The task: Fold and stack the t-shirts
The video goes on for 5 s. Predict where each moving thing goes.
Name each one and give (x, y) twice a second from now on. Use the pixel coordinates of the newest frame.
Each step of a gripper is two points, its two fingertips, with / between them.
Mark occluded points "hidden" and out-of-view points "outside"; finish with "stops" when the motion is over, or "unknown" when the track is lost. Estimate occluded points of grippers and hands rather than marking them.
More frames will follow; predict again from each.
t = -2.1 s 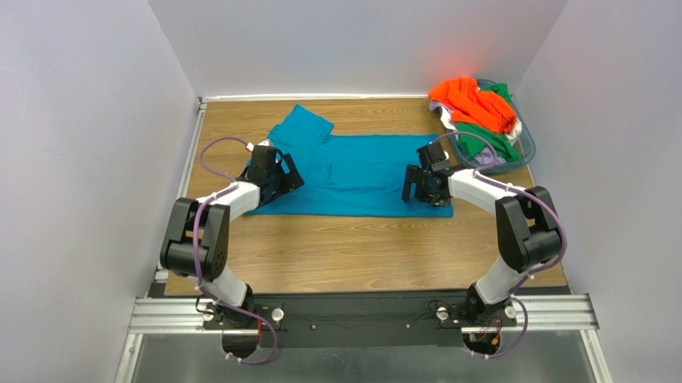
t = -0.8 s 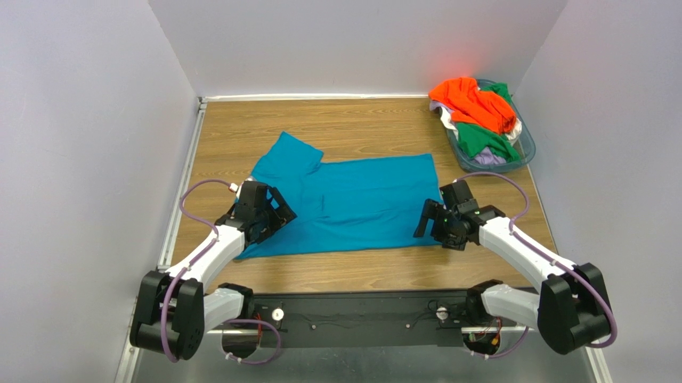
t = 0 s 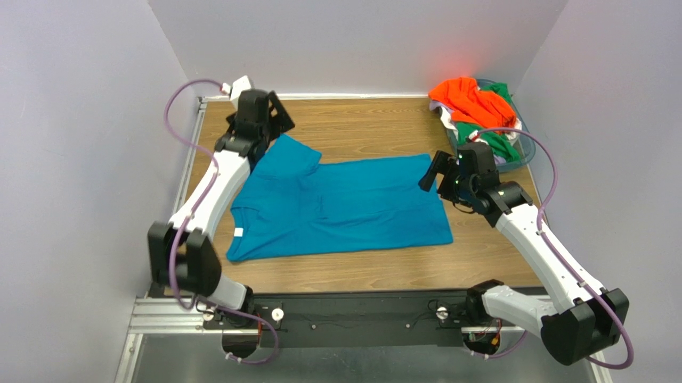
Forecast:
left gripper: (293, 127)/(274, 93) (294, 114)/(284, 85) (295, 120)/(290, 94) (291, 130)/(287, 116) (288, 133)/(285, 128) (286, 139)/(283, 136) (286, 146)/(282, 143) (286, 150)/(282, 147) (286, 153)/(282, 150) (282, 167)/(279, 164) (277, 179)/(275, 174)
right gripper: (421, 188)/(441, 196) (422, 202)/(440, 209) (422, 209)/(440, 215) (423, 211)/(440, 217) (420, 203)/(437, 210) (407, 166)/(423, 172) (408, 145)/(424, 151) (413, 148)/(424, 153) (418, 154)/(424, 157) (422, 158)/(428, 160) (425, 163)/(429, 165)

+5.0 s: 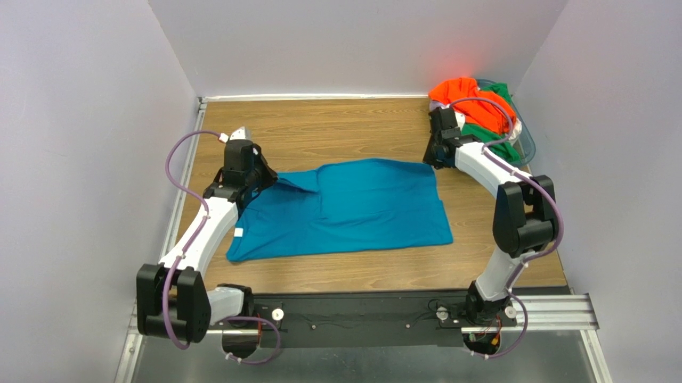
left gripper: (277, 179)/(275, 174) (271, 187)/(270, 183) (265, 200)/(264, 195) (261, 203)/(260, 199) (259, 206)/(257, 202) (265, 204)/(238, 176) (278, 185)/(255, 157) stops
right gripper: (425, 163)/(429, 165) (427, 164)/(432, 166) (431, 172)/(435, 174) (433, 176)/(437, 178) (435, 179)/(440, 181) (418, 181)/(435, 184) (331, 225)/(346, 219) (302, 226)/(314, 224) (301, 224)/(308, 223) (304, 223)/(308, 223) (311, 225)/(316, 224)

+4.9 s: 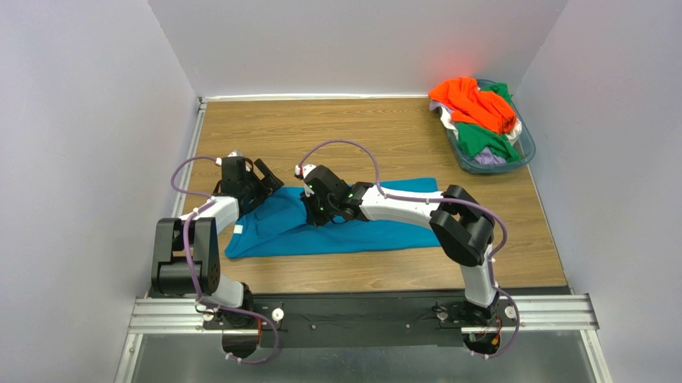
teal t-shirt: (339, 218) (339, 218) (340, 218) (342, 217) (353, 207) (358, 203) stops
left gripper: (282, 185)/(259, 160) (281, 187)/(258, 161) (291, 199)/(268, 172) (299, 206)/(277, 178) (314, 167)/(297, 140) (353, 133)/(338, 106) (370, 120)/(357, 92) (365, 140)/(347, 110) (348, 224)/(328, 190) (332, 268)/(319, 245) (326, 281)/(320, 271)
right gripper: (309, 223)/(313, 223) (317, 231)/(329, 226) (346, 208)/(360, 207) (372, 190)/(387, 191) (381, 209)/(398, 211) (370, 244)/(391, 243) (357, 250)/(381, 249) (367, 237)/(393, 241) (384, 241)/(409, 249) (385, 249)/(409, 257) (385, 254)/(407, 260)

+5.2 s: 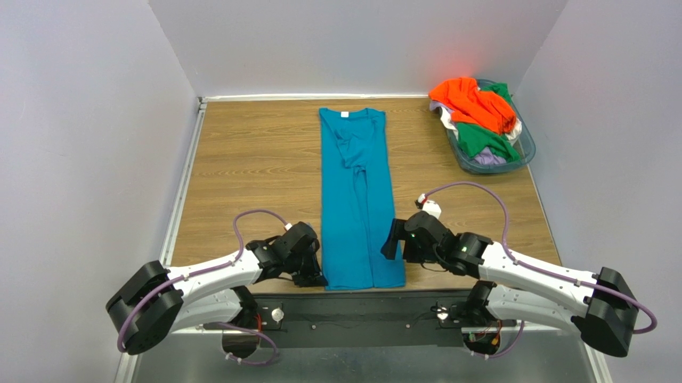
teal t-shirt: (358, 201) (357, 203) (357, 203) (356, 202) (355, 184) (355, 174) (355, 170) stops
left gripper: (326, 283)/(323, 279) (323, 286)/(320, 282) (323, 286)/(320, 282) (328, 278)/(325, 273) (335, 235)/(331, 232) (330, 202)/(328, 199) (327, 185)/(325, 181) (325, 175)/(323, 172) (325, 175)/(323, 171) (333, 166)/(325, 145) (330, 170)/(315, 140)
right gripper: (385, 256)/(406, 261) (386, 276)/(406, 278) (394, 285)/(400, 285) (391, 270)/(397, 269) (385, 239)/(389, 242) (379, 207)/(384, 210) (378, 190)/(382, 192) (377, 179)/(381, 181) (376, 176)/(380, 178) (371, 171)/(382, 174) (368, 171)/(386, 174)

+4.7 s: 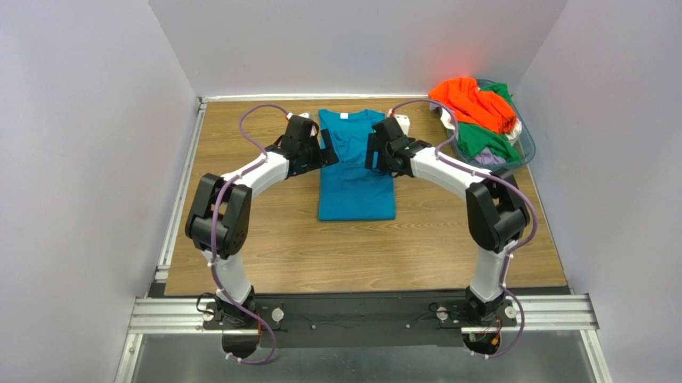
teal t-shirt: (355, 167) (355, 167) (355, 167) (355, 167) (355, 167) (355, 167) (355, 167) (355, 167) (355, 167) (355, 168) (355, 185)
left gripper: (337, 161)/(325, 130) (326, 177)/(309, 147) (310, 191)/(290, 162) (303, 194)/(281, 166) (308, 198)/(286, 170) (318, 209)/(300, 179) (323, 218)/(312, 197) (324, 221)/(320, 216) (324, 221)/(321, 217) (323, 223)/(321, 218) (314, 221)/(312, 217)
right gripper: (368, 168)/(383, 171) (369, 173)/(388, 176) (356, 181)/(374, 182) (352, 169)/(368, 170) (360, 161)/(378, 163) (378, 176)/(399, 181) (391, 207)/(412, 214) (389, 213)/(409, 217) (390, 217)/(401, 219) (389, 220)/(394, 221) (386, 234)/(390, 236)

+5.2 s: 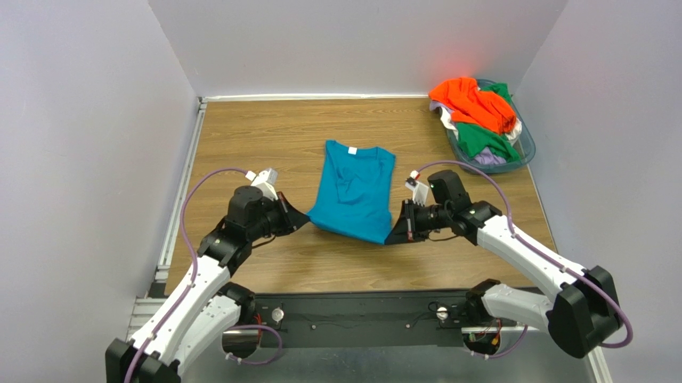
teal t-shirt: (355, 193) (350, 215) (348, 214) (347, 211) (349, 210) (350, 208) (350, 206) (347, 203) stops
left gripper: (309, 220)/(308, 216) (302, 220)/(300, 216) (302, 208)/(301, 204) (306, 193)/(305, 189) (311, 182)/(310, 178) (316, 176)/(314, 171) (317, 172)/(315, 168) (315, 172)/(313, 168) (317, 170)/(307, 151) (313, 178)/(295, 149) (308, 192)/(286, 166)
right gripper: (386, 240)/(388, 244) (387, 247)/(389, 250) (384, 229)/(386, 232) (387, 213)/(389, 216) (392, 203)/(394, 206) (395, 195)/(397, 199) (395, 189)/(397, 192) (392, 184)/(394, 187) (387, 177)/(401, 183) (391, 189)/(414, 196) (392, 205)/(415, 213)

